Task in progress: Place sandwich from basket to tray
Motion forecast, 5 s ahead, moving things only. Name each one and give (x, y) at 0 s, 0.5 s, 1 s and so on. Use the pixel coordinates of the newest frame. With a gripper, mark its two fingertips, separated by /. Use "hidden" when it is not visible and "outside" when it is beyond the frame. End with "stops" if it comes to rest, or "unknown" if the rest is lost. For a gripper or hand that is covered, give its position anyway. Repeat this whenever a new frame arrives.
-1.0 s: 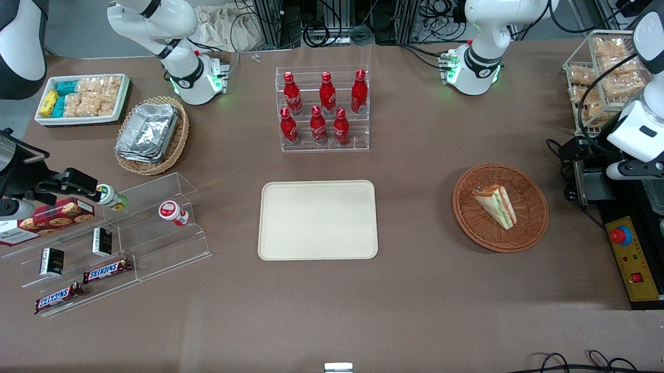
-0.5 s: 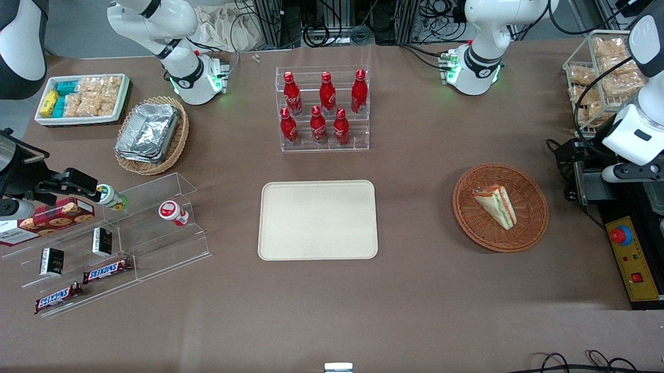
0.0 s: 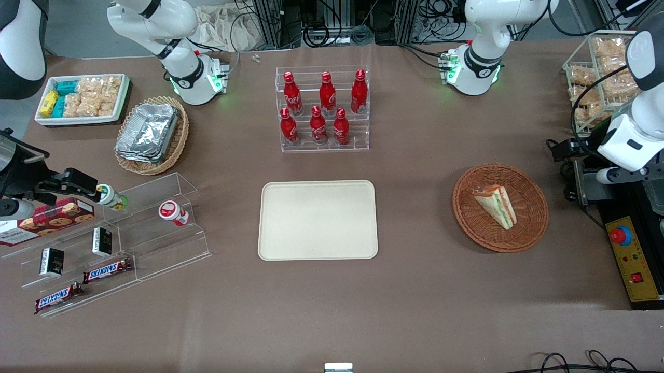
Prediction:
wrapped triangular sandwich: (496, 205) (496, 205) (496, 205) (496, 205) (496, 205) (496, 205) (503, 198) (503, 188) (459, 189) (416, 190) (378, 201)
gripper: (555, 159)/(594, 155) (535, 168)/(565, 155) (511, 185)/(533, 167) (497, 198)/(518, 180) (493, 201)/(512, 183) (494, 198)/(501, 191) (494, 191)/(498, 187) (519, 175)/(523, 173) (487, 168)/(492, 166) (421, 168)/(425, 168) (370, 186)/(374, 186)

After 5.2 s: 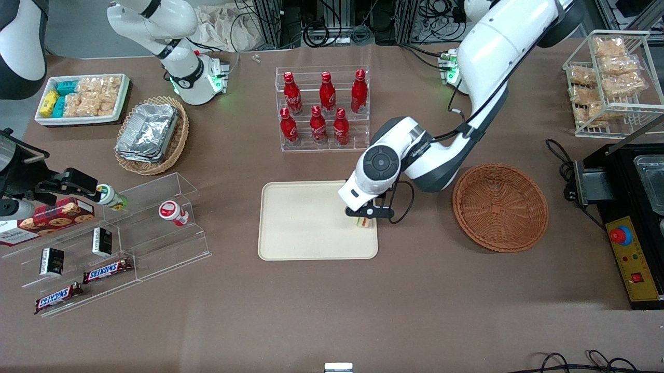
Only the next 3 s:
gripper: (365, 190)/(369, 191) (363, 199)/(366, 199) (360, 204)/(381, 204) (390, 189)/(423, 185) (445, 186)/(480, 180) (504, 176)/(542, 165) (528, 177)/(567, 169)

